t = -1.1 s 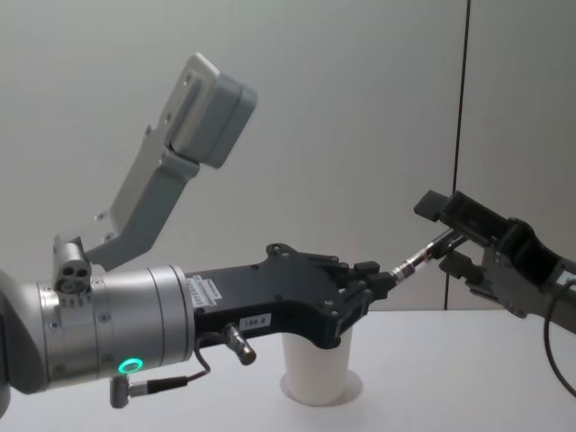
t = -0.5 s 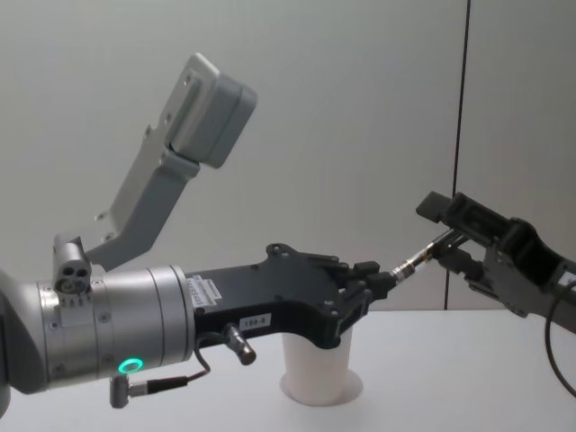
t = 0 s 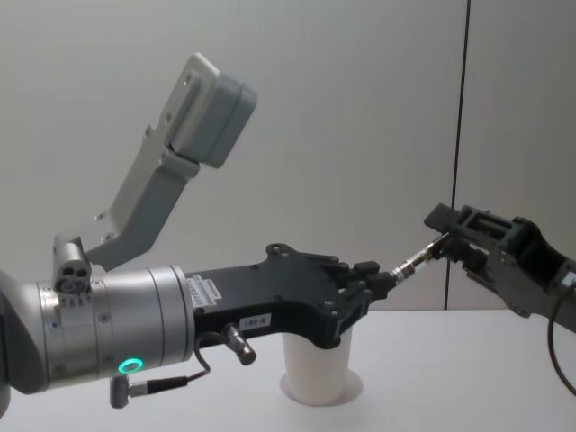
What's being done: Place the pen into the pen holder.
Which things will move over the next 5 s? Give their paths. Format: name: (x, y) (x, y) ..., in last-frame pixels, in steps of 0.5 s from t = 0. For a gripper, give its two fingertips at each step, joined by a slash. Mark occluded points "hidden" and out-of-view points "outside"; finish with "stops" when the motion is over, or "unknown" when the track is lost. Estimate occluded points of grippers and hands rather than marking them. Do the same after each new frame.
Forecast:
black and clear pen: (412, 265) (414, 261) (417, 264) (420, 253) (417, 220) (401, 193) (381, 186) (368, 197) (356, 217) (342, 255) (334, 318)
left gripper: (392, 282)/(376, 269) (392, 282)/(376, 270) (402, 291)/(371, 263) (417, 304)/(359, 253) stops
right gripper: (432, 217)/(441, 245) (437, 225)/(439, 238) (438, 227)/(440, 239) (437, 214)/(441, 226) (428, 177)/(435, 185) (407, 154)/(415, 158) (383, 152)/(392, 154) (369, 164)/(378, 165) (356, 182)/(365, 183) (341, 207)/(352, 207) (326, 228)/(347, 225)

